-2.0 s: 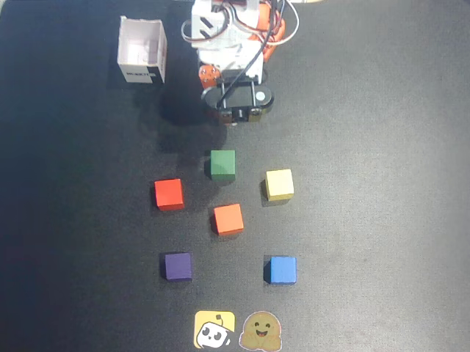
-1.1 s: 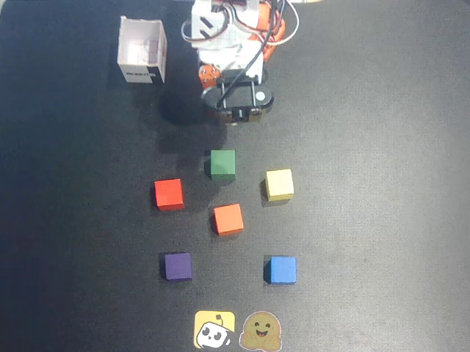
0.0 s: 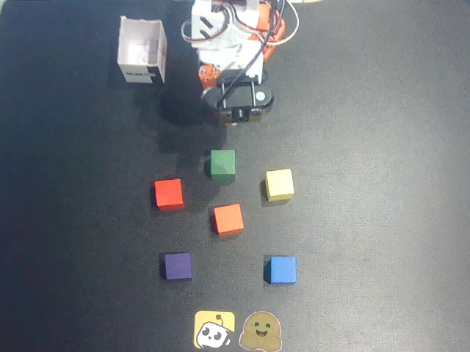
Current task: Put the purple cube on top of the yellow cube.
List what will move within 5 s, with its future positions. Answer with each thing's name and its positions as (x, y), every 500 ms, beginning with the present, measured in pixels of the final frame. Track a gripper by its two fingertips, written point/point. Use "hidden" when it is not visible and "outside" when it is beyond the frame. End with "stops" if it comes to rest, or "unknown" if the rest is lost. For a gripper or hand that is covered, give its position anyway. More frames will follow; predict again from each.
gripper: (224, 130)/(224, 130) (224, 130)/(224, 130) (224, 130)/(224, 130) (224, 130)/(224, 130) (224, 139)/(224, 133) (215, 202)/(216, 181) (199, 250)/(203, 227) (196, 273)/(197, 250) (193, 276)/(193, 254) (191, 280)/(191, 258) (186, 284)/(186, 263)

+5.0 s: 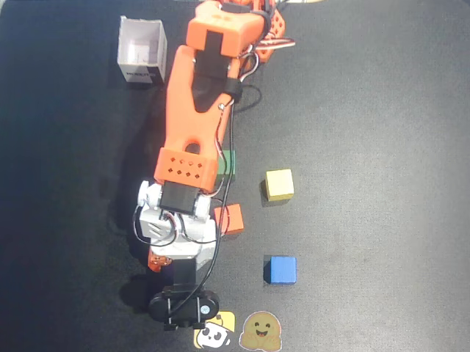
purple cube: (178, 267) (178, 267) (178, 267) (182, 246) (233, 209) (280, 194) (287, 189) (283, 182) (282, 180) stops
gripper: (186, 284)/(186, 263) (185, 286)/(186, 269) (185, 284)/(186, 270) (184, 268)/(187, 253) (239, 231)/(240, 217) (293, 211)/(291, 197) (297, 204)/(294, 191) (294, 197)/(289, 185) (286, 189)/(282, 176) (291, 188)/(287, 175) (291, 191)/(288, 178)

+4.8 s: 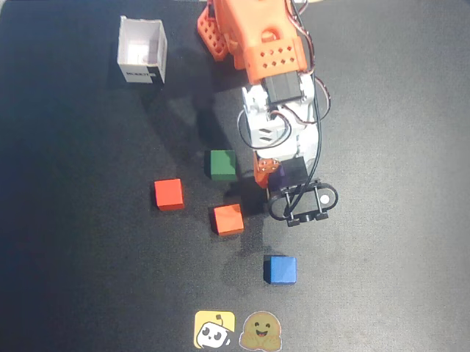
gripper: (290, 192)/(287, 178) (291, 191)/(288, 177) (291, 191)/(287, 171) (291, 188)/(288, 169) (294, 180)/(291, 162) (261, 167)/(260, 164) (240, 142)/(240, 142) (234, 139)/(234, 138) (236, 131)/(236, 131) stops

